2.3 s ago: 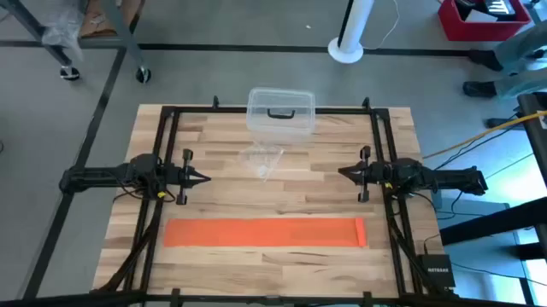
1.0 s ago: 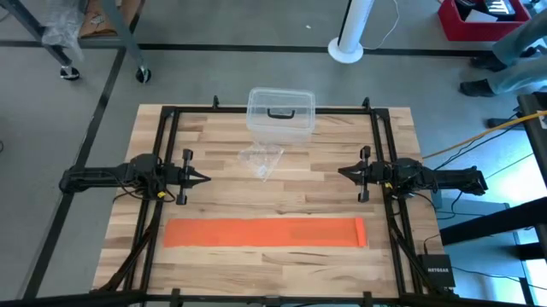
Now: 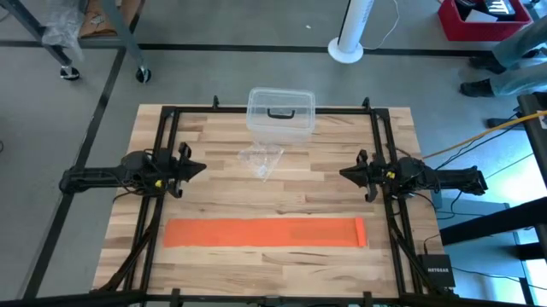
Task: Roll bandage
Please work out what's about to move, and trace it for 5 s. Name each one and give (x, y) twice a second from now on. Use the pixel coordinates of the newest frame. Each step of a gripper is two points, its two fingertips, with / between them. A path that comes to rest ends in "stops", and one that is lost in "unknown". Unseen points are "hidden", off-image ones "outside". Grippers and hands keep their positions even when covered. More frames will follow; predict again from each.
orange bandage: (265, 232) (265, 232) (265, 232) (265, 232) (265, 232) (265, 232) (265, 232) (264, 231) (254, 232) (246, 232) (243, 231)
robot's left gripper: (208, 167)/(208, 167) (205, 158)/(205, 158) (228, 167)/(228, 167) (229, 170)/(229, 170) (229, 169)/(229, 169) (230, 170)/(230, 170) (229, 170)/(229, 170) (232, 167)/(232, 167) (277, 191)/(277, 191) (285, 200)/(284, 204) (293, 207)/(292, 217)
robot's right gripper: (340, 174)/(339, 173) (341, 167)/(341, 166) (328, 174)/(329, 173) (352, 218)/(353, 217) (360, 232)/(366, 225) (359, 236)/(366, 229) (358, 234)/(365, 226) (360, 221)/(361, 219) (330, 216)/(330, 212) (310, 216)/(310, 212) (303, 213)/(303, 209)

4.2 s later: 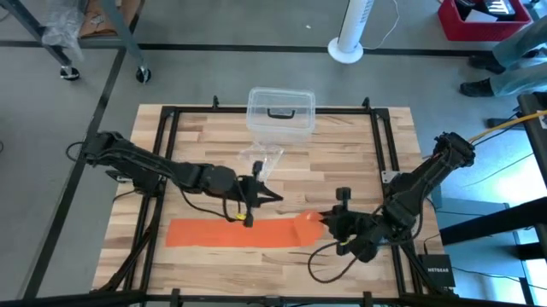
orange bandage: (248, 232) (245, 232) (242, 231) (240, 231) (240, 231) (241, 230) (251, 225) (264, 199) (272, 186) (274, 192) (277, 197)
robot's left gripper: (283, 200)/(283, 200) (287, 200)/(286, 208) (293, 208)/(292, 217) (292, 203)/(291, 212) (292, 204)/(291, 213) (291, 211)/(291, 212) (288, 202)/(288, 203) (279, 156)/(279, 156) (259, 121)/(259, 121) (278, 148)/(278, 148) (286, 161)/(286, 161)
robot's right gripper: (317, 217)/(317, 213) (307, 216)/(306, 212) (303, 214)/(303, 210) (302, 215)/(302, 212) (300, 217)/(300, 213) (299, 218)/(299, 215) (320, 216)/(322, 203) (334, 203)/(338, 188) (342, 186)/(346, 171) (313, 191)/(317, 177) (301, 199)/(304, 185)

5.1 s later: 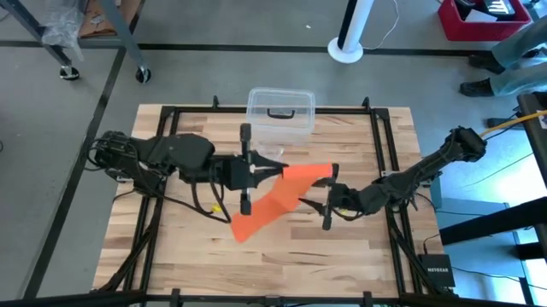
orange bandage: (278, 198) (278, 199) (280, 200) (288, 201) (296, 202) (301, 210) (304, 221) (307, 232) (298, 209) (296, 196) (292, 204)
robot's left gripper: (287, 167)/(287, 167) (288, 168)/(288, 169) (288, 168)/(288, 168) (289, 162)/(289, 162) (289, 142)/(289, 142) (298, 155)/(298, 155) (290, 178)/(290, 178) (284, 200)/(284, 200) (284, 215)/(284, 215) (283, 218)/(283, 218) (282, 221)/(282, 221)
robot's right gripper: (298, 200)/(300, 186) (285, 201)/(287, 186) (284, 202)/(286, 188) (288, 207)/(288, 205) (299, 234)/(299, 233) (312, 251)/(312, 251) (317, 257)/(317, 257) (312, 228)/(312, 228) (301, 170)/(301, 169) (294, 155)/(294, 155) (281, 167)/(282, 163)

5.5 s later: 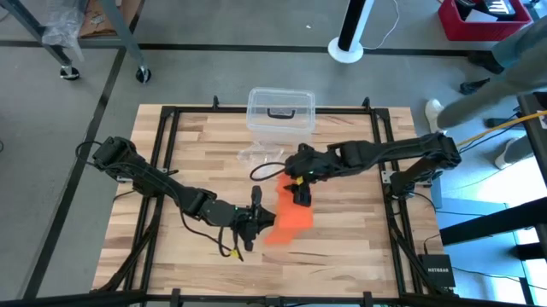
robot's left gripper: (282, 221)/(282, 221) (282, 221)/(282, 221) (281, 219)/(281, 219) (282, 216)/(282, 217) (281, 216)/(281, 216) (281, 215)/(281, 216) (281, 214)/(281, 215) (281, 214)/(281, 215) (284, 211)/(284, 211) (280, 202)/(280, 203) (279, 203)/(279, 203)
robot's right gripper: (285, 186)/(287, 171) (286, 188)/(289, 172) (292, 183)/(294, 167) (297, 175)/(300, 158) (294, 188)/(296, 175) (305, 190)/(309, 176) (300, 173)/(307, 160) (300, 169)/(308, 155) (302, 171)/(310, 156) (304, 186)/(311, 173) (303, 191)/(310, 180)

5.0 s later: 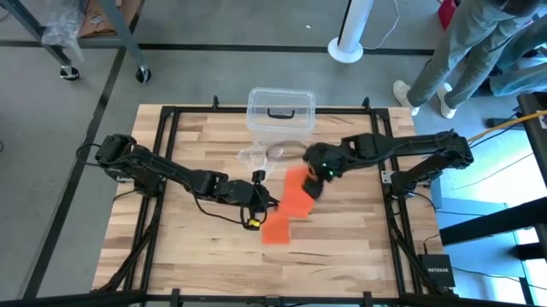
orange bandage: (290, 205) (284, 220) (285, 218) (290, 220) (295, 221) (300, 219) (304, 207) (308, 192) (307, 195) (302, 207) (296, 211)
robot's left gripper: (279, 203)/(279, 203) (279, 203)/(279, 204) (281, 202)/(281, 202) (284, 202)/(284, 203) (284, 202)/(284, 203) (279, 217)/(279, 217) (269, 227)/(269, 228) (261, 233)/(261, 233) (258, 235)/(258, 235) (259, 233)/(259, 234) (274, 218)/(274, 219)
robot's right gripper: (302, 186)/(310, 175) (329, 197)/(335, 184) (328, 232)/(329, 214) (306, 227)/(310, 212) (298, 227)/(299, 222) (308, 221)/(309, 220) (338, 140)/(338, 140) (356, 117)/(356, 116) (342, 145)/(347, 140) (336, 174)/(342, 161) (332, 179)/(337, 162)

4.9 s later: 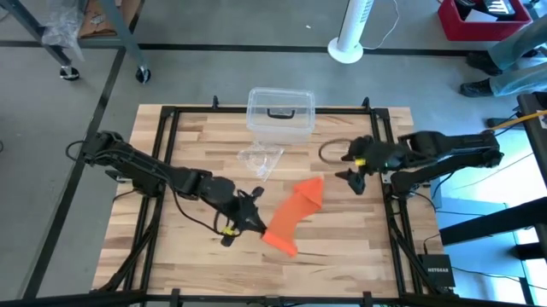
orange bandage: (296, 213) (299, 201) (303, 193) (302, 194) (298, 195) (292, 203) (299, 189) (298, 190) (298, 191) (299, 192) (308, 195)
robot's left gripper: (269, 230)/(269, 231) (279, 179)/(279, 180) (280, 168)/(280, 169) (280, 170)/(280, 170) (266, 212)/(266, 213) (266, 193)/(266, 194) (276, 168)/(276, 169) (276, 168)/(276, 169) (276, 168)/(276, 169) (276, 162)/(276, 163) (284, 148)/(284, 148)
robot's right gripper: (335, 175)/(341, 160) (330, 199)/(329, 178) (312, 203)/(314, 181) (303, 196)/(304, 182) (313, 164)/(313, 163) (302, 178)/(302, 178) (302, 183)/(305, 172) (308, 196)/(310, 177) (291, 193)/(293, 183) (300, 208)/(300, 208) (313, 237)/(313, 237)

